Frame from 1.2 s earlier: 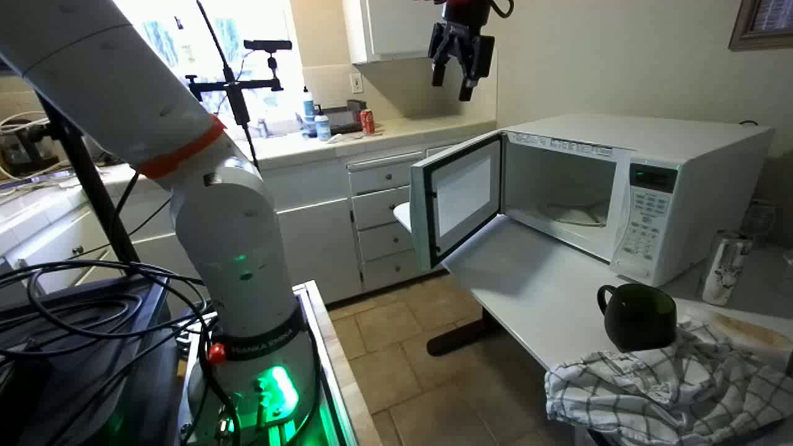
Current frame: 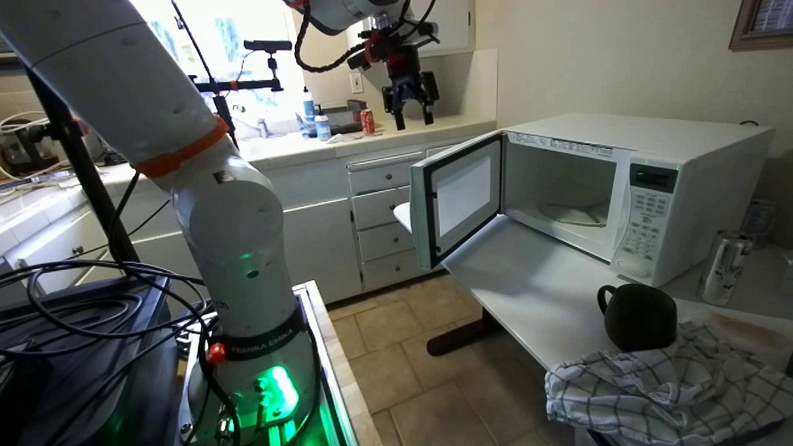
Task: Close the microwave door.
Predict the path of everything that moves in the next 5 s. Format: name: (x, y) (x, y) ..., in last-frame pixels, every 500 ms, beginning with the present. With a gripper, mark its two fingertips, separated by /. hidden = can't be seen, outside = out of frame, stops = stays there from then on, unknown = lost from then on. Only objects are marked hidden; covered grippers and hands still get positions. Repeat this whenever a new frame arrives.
white microwave door: (460, 195) (460, 195) (460, 195) (477, 198) (498, 202) (518, 207) (522, 207) (524, 207) (534, 205) (548, 201) (557, 197)
gripper: (431, 124)/(404, 130) (445, 134)/(414, 145) (437, 140)/(407, 149) (451, 156)/(420, 170) (514, 161)/(481, 180) (527, 161)/(493, 177) (524, 169)/(492, 177) (531, 188)/(500, 192) (575, 185)/(541, 189) (586, 173)/(552, 171) (596, 172)/(563, 164)

